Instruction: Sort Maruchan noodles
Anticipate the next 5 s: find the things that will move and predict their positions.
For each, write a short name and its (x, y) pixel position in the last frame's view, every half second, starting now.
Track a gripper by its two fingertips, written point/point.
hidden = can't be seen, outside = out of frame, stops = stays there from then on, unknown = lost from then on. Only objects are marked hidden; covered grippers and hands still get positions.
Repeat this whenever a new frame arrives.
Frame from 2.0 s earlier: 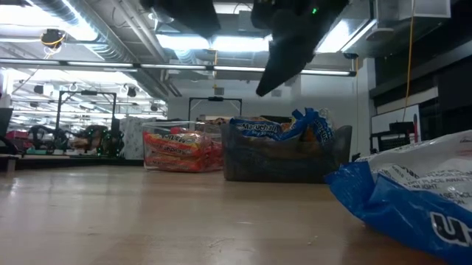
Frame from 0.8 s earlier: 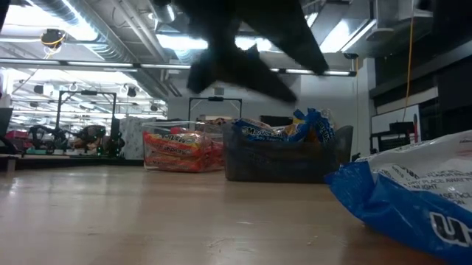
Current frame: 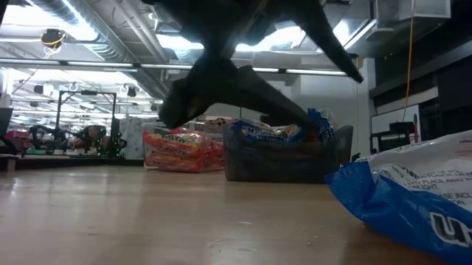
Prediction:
blue and white Maruchan noodle packet: (437, 196) (437, 196) (437, 196) (439, 196) (444, 197) (431, 180) (443, 127) (454, 74) hidden (307, 59) (273, 57)
robot's left gripper: (312, 117)/(353, 74) (331, 99)/(368, 56) (367, 102)/(434, 12) (302, 166)/(371, 100) (332, 218)/(410, 151) (379, 198)/(457, 118) (421, 163)/outside outside outside outside (267, 31)/(267, 31)

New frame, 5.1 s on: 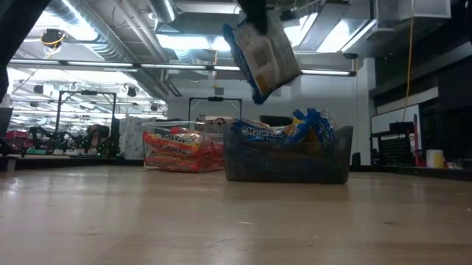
blue and white Maruchan noodle packet: (262, 56) (282, 52) (295, 63) (262, 32) (247, 43) (271, 63) (281, 84) (270, 100) (264, 107) (265, 109) (265, 110)
robot's left gripper: (264, 33)/(264, 33) (280, 30)/(280, 30) (296, 46)/(296, 46) (272, 13)/(272, 13) (227, 19)/(227, 19) (269, 44)/(269, 45) (283, 60)/(283, 60) (261, 93)/(259, 95) (241, 108)/(238, 110) (240, 111)/(238, 113) (249, 105)/(239, 112)
robot's right gripper: outside outside/(456, 44) (451, 13)/(452, 57) (441, 12)/(448, 56) (432, 10)/(443, 54) (422, 29)/(435, 65) (421, 33)/(433, 68) (420, 34)/(431, 67) (348, 43)/(357, 65) (280, 70)/(289, 82) (271, 82)/(277, 92)

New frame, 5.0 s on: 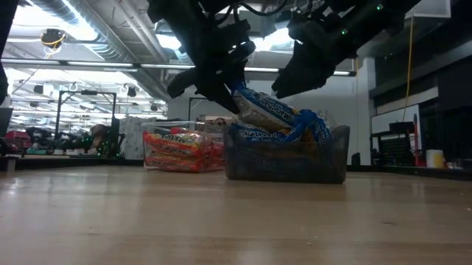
blue and white Maruchan noodle packet: (265, 110) (260, 115) (259, 116) (267, 112) (273, 110) (268, 119) (268, 119) (268, 120) (267, 124) stops
robot's left gripper: (249, 105)/(239, 112) (247, 104)/(238, 112) (243, 98)/(235, 107) (241, 95)/(235, 104) (239, 98)/(237, 106) (229, 86)/(230, 93) (263, 72)/(270, 68) (248, 106)/(255, 101) (239, 128)/(247, 125) (236, 44)/(241, 33) outside
robot's right gripper: (271, 82)/(277, 92) (272, 108)/(276, 112) (274, 115)/(276, 116) (280, 100)/(280, 100) (295, 100)/(295, 100) (273, 95)/(276, 99) (279, 58)/(282, 64) (284, 103)/(287, 105) (284, 106)/(287, 108) (286, 11)/(287, 19) outside

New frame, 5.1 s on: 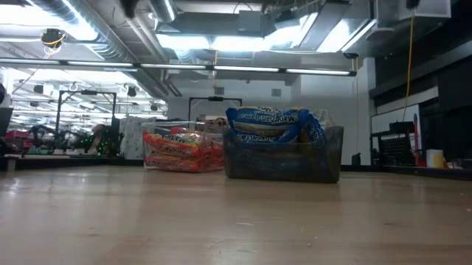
robot's left gripper: outside (142, 39)/(139, 26) (136, 78)/(134, 68) (134, 88)/(132, 81) stops
robot's right gripper: outside (378, 27)/(374, 38) (366, 65)/(363, 73) stops

